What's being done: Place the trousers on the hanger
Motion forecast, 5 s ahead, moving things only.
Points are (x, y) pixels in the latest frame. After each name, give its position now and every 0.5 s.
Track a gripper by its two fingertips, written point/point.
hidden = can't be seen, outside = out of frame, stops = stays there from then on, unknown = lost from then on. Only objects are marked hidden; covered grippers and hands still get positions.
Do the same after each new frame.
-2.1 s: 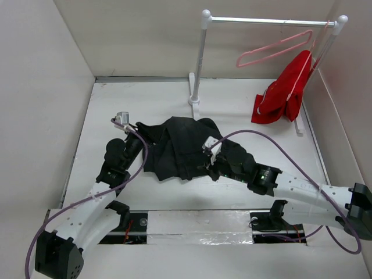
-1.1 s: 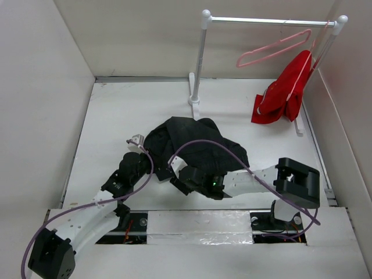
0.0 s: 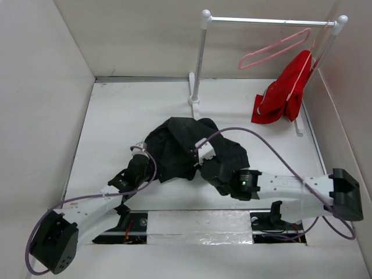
black trousers: (192, 149) (178, 152) (178, 153) (214, 151) (222, 149) (217, 149) (213, 149) (212, 148) (205, 145) (197, 145) (196, 148)
robot's left gripper: (159, 171)/(165, 169) (147, 131)/(149, 130) (124, 127)/(125, 126) (167, 152)/(169, 152) (195, 163)/(205, 165) (148, 140)/(160, 134) (144, 148)/(154, 140) (152, 136)/(153, 135) (141, 104)/(142, 103) (181, 107)/(190, 106) (137, 116)/(148, 108)
robot's right gripper: (201, 159)/(201, 159) (213, 137)/(213, 137) (257, 125)/(257, 125) (283, 129)/(292, 134) (243, 124)/(243, 124) (196, 154)/(205, 146) (180, 163)/(185, 157) (189, 167)/(189, 167) (193, 170)/(193, 170) (196, 165)/(196, 165) (201, 165)/(208, 157)

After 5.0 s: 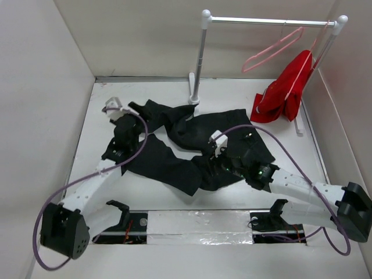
black trousers: (196, 148) (196, 148) (196, 148) (196, 148) (197, 149) (199, 153) (200, 162) (201, 166) stops
robot's left gripper: (136, 116)/(148, 108) (138, 139)/(145, 129) (143, 133)/(146, 127) (139, 113)/(139, 111) (123, 107)/(124, 105) (120, 108)/(120, 107) (111, 114)/(111, 112) (94, 123)/(96, 109) (118, 114)/(123, 103) (124, 118)/(130, 108) (113, 131)/(120, 118)
robot's right gripper: (201, 164)/(208, 157) (205, 161)/(210, 156) (219, 148)/(219, 147) (255, 128)/(268, 133) (246, 132)/(249, 133) (282, 136)/(282, 136) (285, 153)/(285, 153) (268, 152)/(279, 160) (253, 137)/(265, 143) (260, 126)/(271, 133) (257, 130)/(257, 130)

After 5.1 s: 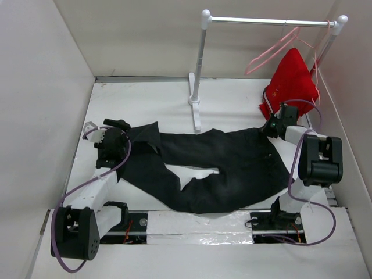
black trousers: (201, 166) (202, 166) (202, 166) (201, 165) (199, 160) (196, 155) (197, 154) (198, 151) (196, 151) (194, 151) (193, 151)
robot's left gripper: (114, 134)/(121, 120) (105, 138)/(113, 124) (100, 135)/(109, 125) (104, 131)/(107, 129) (100, 103)/(101, 102) (92, 94)/(94, 93) (94, 98)/(95, 97) (93, 96)/(95, 95) (95, 108)/(107, 100) (113, 109)/(115, 108) (112, 160)/(119, 148)
robot's right gripper: (259, 131)/(259, 131) (264, 128)/(264, 128) (262, 127)/(262, 127) (261, 126)/(261, 126) (263, 126)/(263, 126) (270, 122)/(270, 122) (272, 119)/(272, 119) (277, 121)/(277, 121) (272, 111)/(279, 119) (241, 113)/(241, 113) (230, 130)/(230, 130)

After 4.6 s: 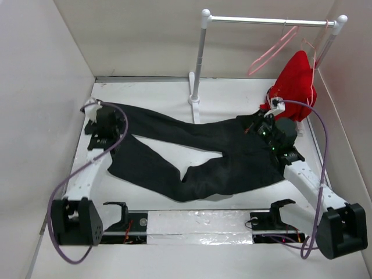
black trousers: (194, 151) (193, 151) (192, 151) (192, 151) (191, 148) (190, 147) (189, 146) (183, 146) (176, 146) stops
robot's left gripper: (115, 119)/(116, 117) (109, 162)/(117, 148) (112, 173)/(118, 162) (117, 175)/(123, 165) (117, 153)/(118, 151) (90, 133)/(91, 131) (90, 135)/(92, 134) (91, 140)/(92, 139) (82, 142)/(84, 141) (88, 144)/(90, 143) (86, 146)/(87, 145)
robot's right gripper: (238, 115)/(238, 115) (229, 131)/(229, 131) (231, 130)/(231, 130) (235, 131)/(235, 131) (235, 132)/(235, 132) (233, 134)/(242, 134) (274, 134)/(285, 141) (262, 138)/(268, 144) (250, 126)/(259, 133) (274, 154)/(274, 154) (262, 172)/(269, 179)

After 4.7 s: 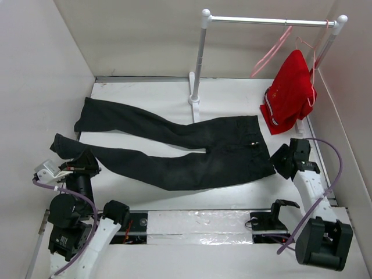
black trousers: (176, 147) (176, 147) (178, 147) (183, 146) (178, 137) (176, 132) (176, 129) (180, 124) stops
robot's left gripper: (87, 145)/(89, 144) (88, 145)/(90, 144) (88, 144)/(89, 142) (93, 141)/(95, 140) (92, 137)/(93, 135) (79, 142)/(80, 140) (81, 130)/(82, 129) (88, 109)/(89, 108) (94, 108)/(106, 102) (88, 121)/(99, 111) (88, 146)/(96, 132)
robot's right gripper: (268, 162)/(276, 170) (263, 175)/(266, 178) (276, 164)/(276, 164) (284, 159)/(284, 159) (270, 123)/(270, 123) (265, 111)/(265, 111) (263, 108)/(263, 108) (261, 105)/(261, 105) (256, 102)/(266, 108) (262, 103)/(263, 103) (259, 117)/(265, 122)

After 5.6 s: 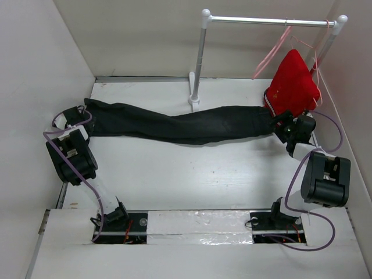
black trousers: (181, 123) (181, 123) (184, 122) (190, 120) (191, 127) (192, 136) (191, 142) (189, 144) (184, 143) (185, 147) (183, 148)
robot's left gripper: (88, 138)/(93, 123) (93, 131)/(93, 129) (92, 131)/(93, 129) (79, 114)/(80, 112) (82, 101)/(82, 99) (96, 142)/(97, 140) (92, 150)/(95, 143) (123, 118)/(138, 103) (177, 136)/(179, 136) (181, 151)/(182, 151) (201, 163)/(202, 163)
robot's right gripper: (266, 119)/(273, 129) (269, 126)/(274, 136) (267, 127)/(267, 127) (289, 109)/(289, 109) (297, 100)/(297, 100) (288, 145)/(288, 145) (297, 150)/(297, 155) (296, 150)/(297, 164) (281, 148)/(281, 148) (281, 132)/(281, 132) (252, 113)/(252, 113)

